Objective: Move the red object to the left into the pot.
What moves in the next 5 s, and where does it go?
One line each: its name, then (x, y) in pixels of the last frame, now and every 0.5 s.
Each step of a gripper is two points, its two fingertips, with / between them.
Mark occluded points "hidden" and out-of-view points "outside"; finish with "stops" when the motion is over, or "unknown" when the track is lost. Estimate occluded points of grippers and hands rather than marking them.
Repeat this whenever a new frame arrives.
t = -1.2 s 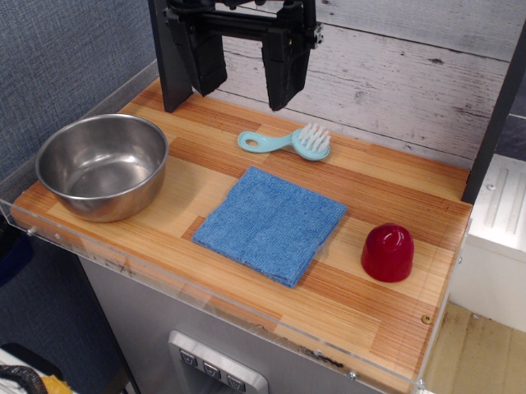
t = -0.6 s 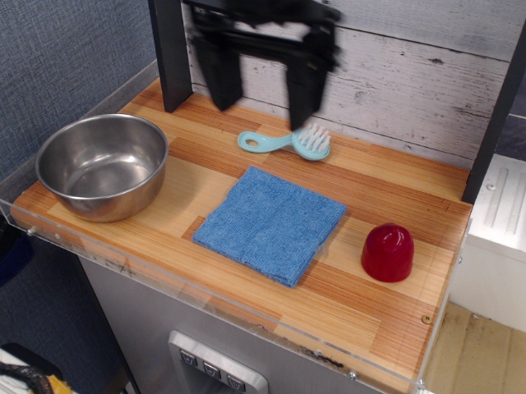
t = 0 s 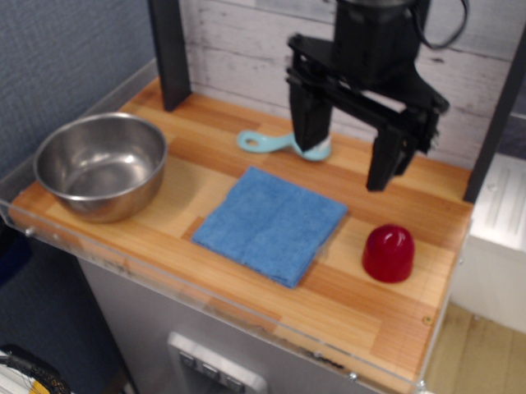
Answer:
red plastic cup: (387, 253) (387, 253) (389, 254) (391, 256) (395, 258) (394, 258) (361, 204) (294, 132) (130, 76) (61, 93) (47, 121)
black robot gripper: (309, 149)/(376, 188) (339, 190)/(398, 232) (367, 231)/(418, 273) (367, 237)/(417, 277) (370, 244)/(416, 280) (370, 245)/(412, 279) (333, 193)/(381, 224) (263, 125)/(316, 152) (97, 78)/(150, 95) (27, 97)/(76, 109) (16, 122)/(62, 135)

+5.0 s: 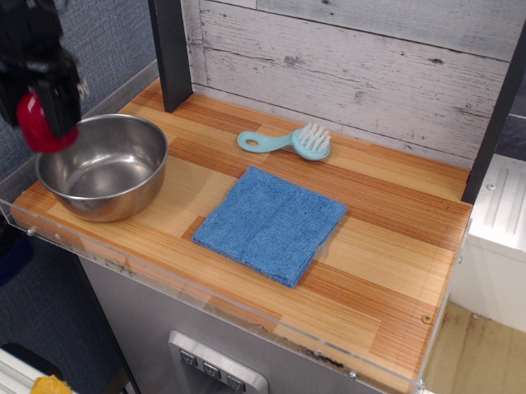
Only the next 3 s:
red plastic cup: (47, 121) (69, 143) (92, 164) (106, 174) (115, 176) (123, 178) (123, 178)
black robot gripper: (16, 122)/(62, 135) (41, 142)/(84, 155) (65, 163)/(106, 174) (82, 166)/(123, 178) (93, 159)/(137, 173) (104, 144)/(152, 160) (115, 95)/(169, 112)

